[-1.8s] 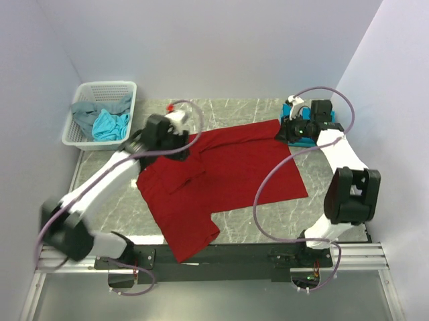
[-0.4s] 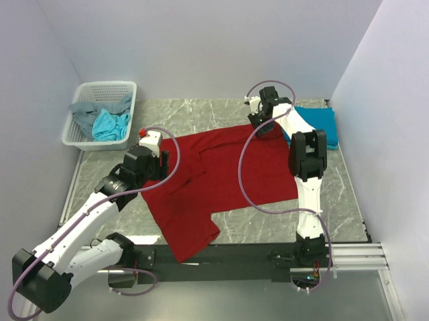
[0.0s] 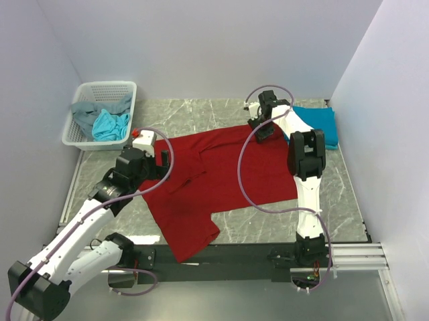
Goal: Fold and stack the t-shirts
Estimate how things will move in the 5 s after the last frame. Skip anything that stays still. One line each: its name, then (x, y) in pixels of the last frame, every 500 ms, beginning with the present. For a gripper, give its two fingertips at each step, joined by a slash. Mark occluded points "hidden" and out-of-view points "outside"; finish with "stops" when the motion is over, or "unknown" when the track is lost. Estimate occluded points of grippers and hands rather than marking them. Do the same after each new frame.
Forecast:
robot's left gripper: (146, 161)/(170, 164) (183, 171)/(197, 187) (201, 230)/(200, 241) (208, 237)/(208, 248) (179, 256)/(185, 268) (178, 257)/(184, 267) (178, 255)/(183, 263) (181, 260)/(183, 262) (177, 254)/(177, 254) (188, 246)/(188, 246) (187, 242)/(187, 242)
robot's right gripper: (258, 143)/(260, 142) (264, 145)/(267, 140) (269, 183)/(271, 171) (273, 183)/(275, 171) (274, 183)/(277, 171) (275, 183)/(278, 172) (276, 184)/(279, 173) (276, 186)/(279, 175) (277, 187)/(279, 176) (284, 188)/(288, 176) (308, 202)/(310, 190)

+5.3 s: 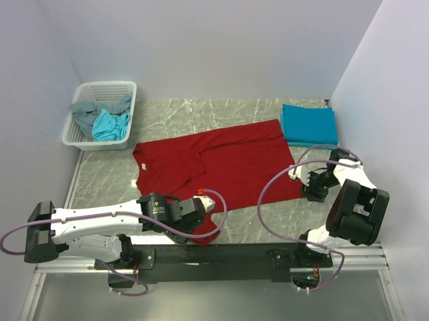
red t-shirt: (214, 175) (214, 175) (214, 175) (214, 175) (214, 174) (215, 170) (215, 166) (214, 164) (213, 161) stops
robot's left gripper: (186, 240)/(186, 240) (185, 240)/(185, 240) (185, 239)/(185, 239) (185, 239)/(185, 239) (186, 234)/(186, 234) (190, 205)/(190, 205) (180, 166)/(180, 166) (173, 146)/(173, 146) (169, 144)/(169, 144) stops
robot's right gripper: (308, 200)/(309, 189) (305, 196)/(304, 186) (305, 198)/(305, 190) (305, 196)/(305, 194) (304, 187)/(304, 187) (302, 177)/(302, 177) (295, 167)/(295, 167) (294, 161)/(294, 161) (293, 158)/(293, 158) (292, 155)/(292, 155) (289, 152)/(289, 152)

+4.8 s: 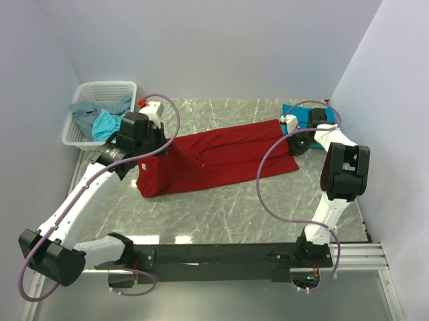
robot's left gripper: (168, 144)/(168, 144) (166, 143)/(166, 143) (165, 141)/(165, 141) (164, 141)/(164, 141) (166, 136)/(166, 136) (169, 125)/(169, 125) (167, 133)/(167, 133) (160, 146)/(160, 146) (160, 158)/(160, 158) (162, 191)/(163, 190) (157, 174)/(170, 170)
robot's right gripper: (289, 154)/(289, 154) (288, 147)/(288, 147) (287, 147)/(287, 147) (280, 139)/(285, 136) (278, 134)/(283, 131) (275, 138)/(279, 135) (271, 141)/(275, 138) (260, 147)/(263, 143) (249, 152)/(252, 148) (246, 154)/(248, 149) (246, 154)/(248, 149)

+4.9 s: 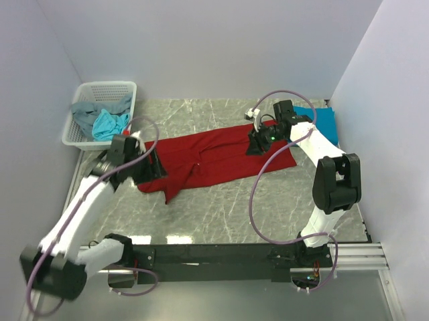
robot's left gripper: (154, 179)/(167, 175) (166, 168)/(175, 165) (169, 169)/(176, 168) (174, 168)/(174, 168) (172, 161)/(175, 160) (171, 170)/(177, 168) (174, 171)/(174, 171) (174, 158)/(174, 158) (173, 165)/(176, 165) (175, 166)/(175, 165) (176, 154)/(176, 154)

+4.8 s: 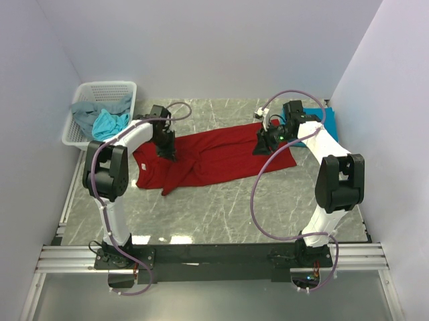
robot's left gripper: (176, 161)/(176, 161) (177, 148)/(177, 148) (191, 141)/(191, 141) (190, 139)/(190, 139) (197, 137)/(198, 137) (172, 138)/(188, 145) (143, 131)/(163, 129) (135, 150)/(154, 146) stops
robot's right gripper: (253, 153)/(255, 149) (253, 154)/(255, 149) (254, 153)/(257, 149) (256, 153)/(258, 149) (256, 153)/(258, 148) (256, 152)/(259, 148) (240, 150)/(247, 142) (196, 140)/(204, 139) (194, 141)/(201, 142) (197, 143)/(197, 143) (202, 144)/(202, 144)

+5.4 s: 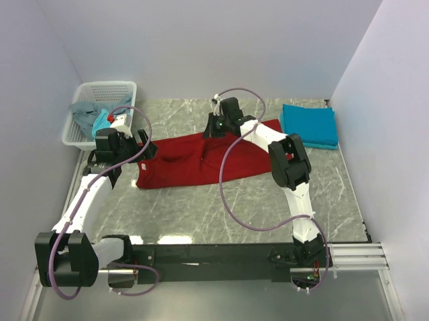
robot's left gripper: (139, 151)/(157, 148) (141, 153)/(159, 150) (150, 153)/(163, 150) (158, 157)/(168, 155) (156, 164)/(166, 162) (143, 171)/(153, 166) (144, 176)/(150, 173) (146, 178)/(151, 176) (149, 179)/(149, 179) (149, 189)/(149, 189) (145, 194)/(145, 194)
robot's right gripper: (203, 137)/(203, 137) (207, 138)/(207, 138) (207, 139)/(210, 139) (208, 133)/(211, 132) (205, 149)/(214, 145) (228, 154)/(236, 140) (235, 155)/(242, 143) (238, 154)/(245, 143) (239, 154)/(245, 143) stops

